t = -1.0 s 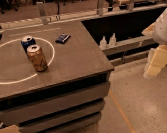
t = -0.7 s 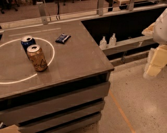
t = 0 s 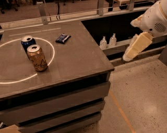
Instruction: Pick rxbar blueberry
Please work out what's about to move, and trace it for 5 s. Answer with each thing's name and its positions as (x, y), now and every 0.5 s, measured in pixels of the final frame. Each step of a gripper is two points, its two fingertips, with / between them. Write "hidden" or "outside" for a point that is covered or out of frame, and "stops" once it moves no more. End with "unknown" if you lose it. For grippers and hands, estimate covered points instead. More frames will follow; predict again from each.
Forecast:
robot gripper: (126, 59)/(131, 23) (117, 53)/(124, 21) (108, 46)/(117, 18) (97, 47)/(108, 18) (84, 46)/(92, 20) (78, 49)/(87, 25) (73, 48)/(83, 25) (68, 47)/(79, 25) (65, 46)/(75, 26) (64, 45)/(72, 26) (62, 45)/(69, 26)

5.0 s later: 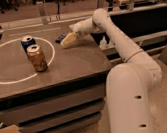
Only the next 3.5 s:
dark blue snack bar: (63, 38) (63, 38) (62, 38) (61, 37) (60, 34) (62, 33) (63, 32) (63, 29)
robot gripper: (62, 45)/(69, 26) (61, 44)/(67, 29) (61, 42)/(64, 32) (60, 41)/(63, 32) (59, 38)/(62, 29) (62, 36)/(63, 27) (64, 36)/(64, 26) (64, 34)/(63, 22)

